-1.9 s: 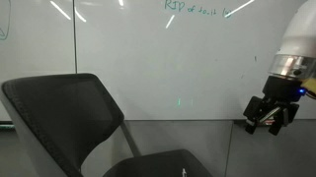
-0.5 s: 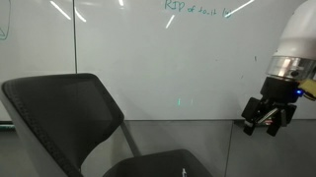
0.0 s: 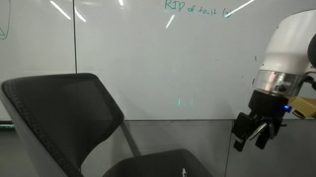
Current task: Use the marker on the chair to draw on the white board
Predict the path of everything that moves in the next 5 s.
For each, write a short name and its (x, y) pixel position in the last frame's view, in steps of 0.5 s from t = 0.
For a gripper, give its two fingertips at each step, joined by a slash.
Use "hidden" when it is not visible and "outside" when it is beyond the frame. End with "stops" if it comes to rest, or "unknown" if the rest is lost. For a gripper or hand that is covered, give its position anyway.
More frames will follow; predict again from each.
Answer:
gripper: (258, 146)/(238, 149) (242, 165)/(225, 175) outside (217, 168)/(193, 175) (207, 173)/(181, 173) outside outside outside outside outside outside

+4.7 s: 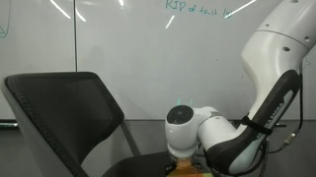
white marker with purple cap: hidden hidden hidden hidden (191, 151) (193, 132) (192, 118) (192, 106) (197, 94) (204, 88) (215, 87)
gripper: outside outside (188, 175)/outside (189, 167)/(184, 168) (191, 148)/(186, 148) (193, 129)/(188, 130) (191, 116)/(186, 116) (192, 104)/(187, 104) (197, 94)/(193, 93) (205, 85)/(200, 84) (213, 88)/(208, 88)

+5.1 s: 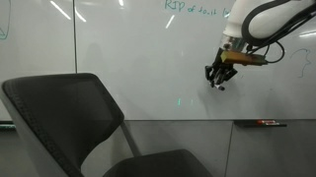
white marker with purple cap: (218, 87) (229, 81) (227, 78) (224, 73) (220, 69) (216, 70) (212, 71) (210, 71) (209, 68) (209, 65) (222, 62)
gripper: (216, 87)/(211, 87) (228, 82)/(224, 82) (225, 79)/(221, 79) (221, 76)/(218, 76) (218, 70)/(215, 69) (214, 70)/(211, 70) (211, 70)/(207, 70) (207, 69)/(204, 69) (206, 62)/(203, 62) (208, 60)/(205, 60) (219, 62)/(216, 61)

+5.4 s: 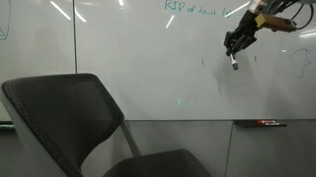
white marker with purple cap: (233, 59) (234, 72) (235, 82) (235, 100) (237, 121) (237, 140) (232, 160) (221, 175) hidden hidden hidden
gripper: (231, 56)/(227, 56) (231, 70)/(228, 70) (232, 79)/(228, 78) (230, 97)/(226, 97) (232, 118)/(229, 118) (231, 136)/(227, 137) (229, 160)/(225, 161) outside outside outside outside

